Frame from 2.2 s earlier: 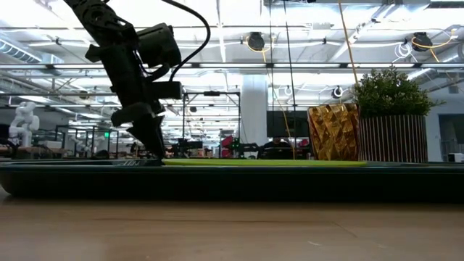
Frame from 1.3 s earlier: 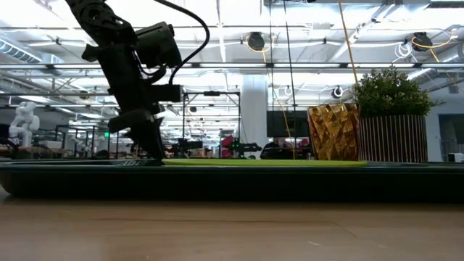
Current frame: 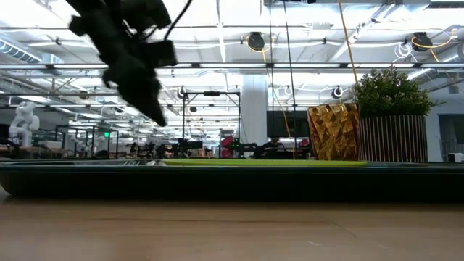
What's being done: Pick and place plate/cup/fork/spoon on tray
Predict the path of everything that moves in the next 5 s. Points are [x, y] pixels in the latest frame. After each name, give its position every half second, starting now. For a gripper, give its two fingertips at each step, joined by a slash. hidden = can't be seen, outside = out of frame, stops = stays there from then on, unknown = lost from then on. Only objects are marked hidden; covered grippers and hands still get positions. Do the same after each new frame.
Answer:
black tray: [236, 182] [236, 182] [236, 182] [236, 182] [236, 182] [236, 182] [236, 182] [236, 182] [226, 183] stops
green plate: [265, 163] [265, 163] [265, 163] [265, 163] [265, 163] [265, 163] [265, 163] [263, 163] [248, 163] stops
silver fork: [131, 163] [131, 163] [131, 163] [131, 163] [131, 163] [131, 163] [131, 163] [132, 163] [121, 163] stops
silver spoon: [154, 163] [154, 163] [154, 163] [154, 163] [154, 163] [154, 163] [154, 163] [150, 163] [138, 163] stops
robot's left gripper: [167, 125]/[165, 126] [125, 143]/[119, 144] [117, 169]/[108, 172] [123, 166]/[115, 169] [127, 164]/[119, 167] [124, 165]/[116, 168] [125, 171]/[116, 175] [118, 173]/[108, 176] [148, 119]/[143, 121] [162, 111]/[160, 113] [159, 101]/[158, 103]
robot's right gripper: outside outside outside outside outside outside outside outside [262, 15]/[263, 16] [325, 58]/[319, 65] [406, 141]/[398, 143]

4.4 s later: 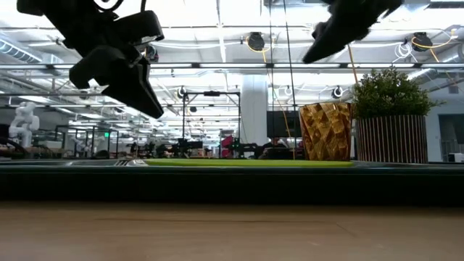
black tray: [226, 183] [226, 183] [226, 183] [230, 183] [235, 183] stops
green plate: [248, 163] [248, 163] [248, 163] [257, 163] [269, 163] [275, 163] [273, 163] stops
gold faceted cup: [326, 133] [326, 133] [326, 133] [331, 134] [338, 134] [341, 134] [339, 134] stops
silver fork: [121, 163] [121, 163] [121, 163] [126, 163] [133, 163] stops
silver spoon: [138, 163] [138, 163] [138, 163] [145, 163] [153, 163] stops
robot's left gripper: [163, 114]/[160, 116] [158, 98]/[157, 99] [162, 104]/[161, 106] [162, 105]/[161, 107] [159, 106]/[158, 107] [158, 107]/[157, 108] [161, 108]/[160, 109] [183, 124]/[180, 126] [173, 153]/[170, 156] [156, 142]/[154, 142] [151, 145]/[151, 142]
robot's right gripper: [308, 57]/[304, 62] [400, 120]/[389, 125] [406, 155]/[406, 155] [415, 178]/[415, 178] [390, 90]/[390, 90] outside outside outside [443, 62]/[443, 62] [443, 66]/[443, 66] [434, 69]/[421, 77]

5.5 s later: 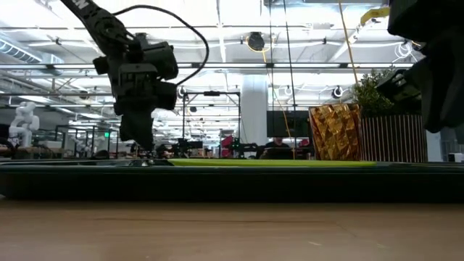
robot's left gripper: [149, 147]/[150, 142] [146, 165]/[147, 160] [150, 163]/[151, 159] [155, 162]/[155, 157] [156, 164]/[156, 160] [159, 163]/[159, 159] [157, 163]/[157, 159] [156, 163]/[156, 158] [168, 155]/[167, 150] [184, 86]/[182, 83] [157, 71]/[155, 68]
robot's right gripper: [446, 118]/[433, 122] [445, 114]/[432, 119] [445, 114]/[432, 119] [445, 114]/[432, 119] [444, 114]/[431, 119] [444, 114]/[431, 119] [444, 114]/[431, 119] [444, 114]/[431, 119] [443, 114]/[430, 119] [371, 16]/[365, 23] [372, 14]/[368, 19]

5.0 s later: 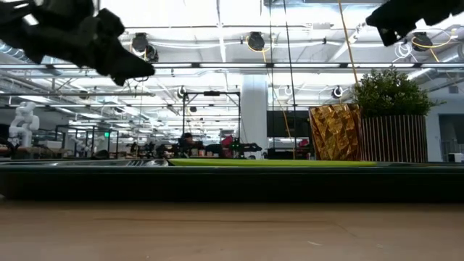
robot's left gripper: [157, 71]/[155, 68] [130, 82]/[128, 79] [124, 97]/[121, 93] [114, 97]/[113, 97] [110, 102]/[110, 102] [116, 100]/[116, 100] [121, 70]/[121, 70] [115, 73]/[115, 72] [109, 63]/[109, 63] [111, 71]/[109, 69] [112, 68]/[110, 67]
robot's right gripper: [372, 14]/[368, 19] [391, 37]/[386, 42] [390, 64]/[386, 68] [397, 51]/[390, 56] [386, 62]/[385, 63] [389, 63]/[389, 63] [386, 64]/[386, 64] [396, 60]/[396, 60] [389, 58]/[389, 58] [388, 55]/[388, 55] [388, 54]/[388, 54]

